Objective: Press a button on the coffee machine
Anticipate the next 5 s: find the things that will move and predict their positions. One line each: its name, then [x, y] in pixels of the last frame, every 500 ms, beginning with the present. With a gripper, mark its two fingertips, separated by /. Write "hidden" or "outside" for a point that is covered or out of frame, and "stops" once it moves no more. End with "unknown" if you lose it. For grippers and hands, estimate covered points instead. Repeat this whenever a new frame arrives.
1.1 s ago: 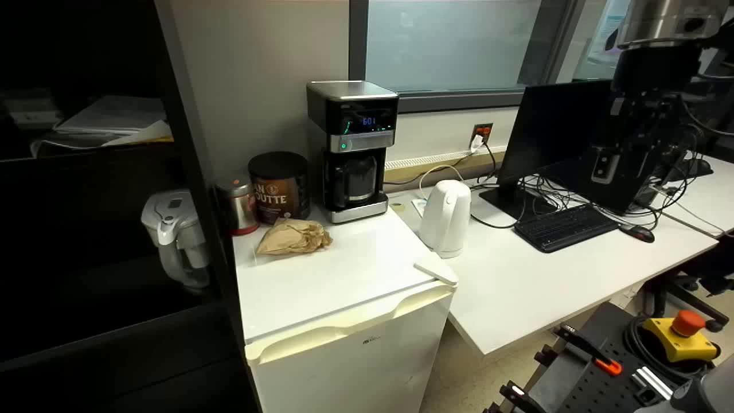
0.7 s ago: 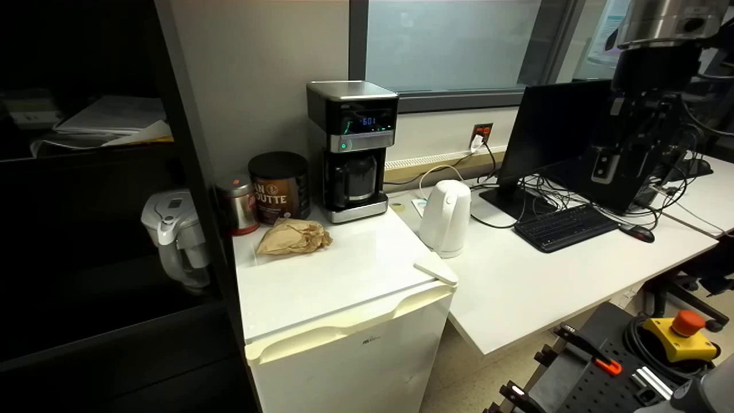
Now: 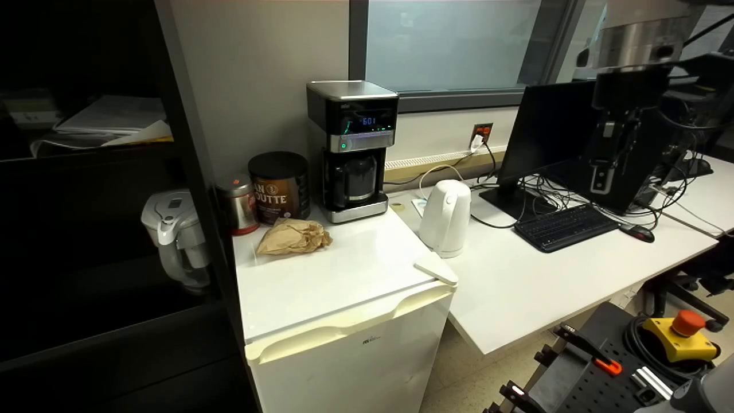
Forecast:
gripper: [614, 174]/[599, 191] [555, 171]/[555, 195] [511, 173]/[517, 189] [471, 167]/[471, 168] [420, 154]/[421, 154] [385, 148]/[385, 149] [367, 156]/[367, 156] [352, 160]/[353, 160] [346, 152]/[346, 152] stops

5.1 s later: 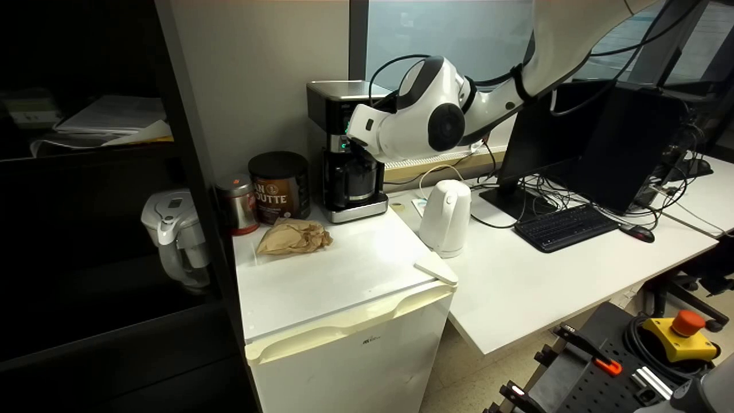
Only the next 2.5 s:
gripper: [347, 150]/[347, 151] [343, 147]/[343, 148] [343, 147]/[343, 148] [340, 146]/[340, 147] [342, 153]/[342, 153] [355, 180]/[356, 181]

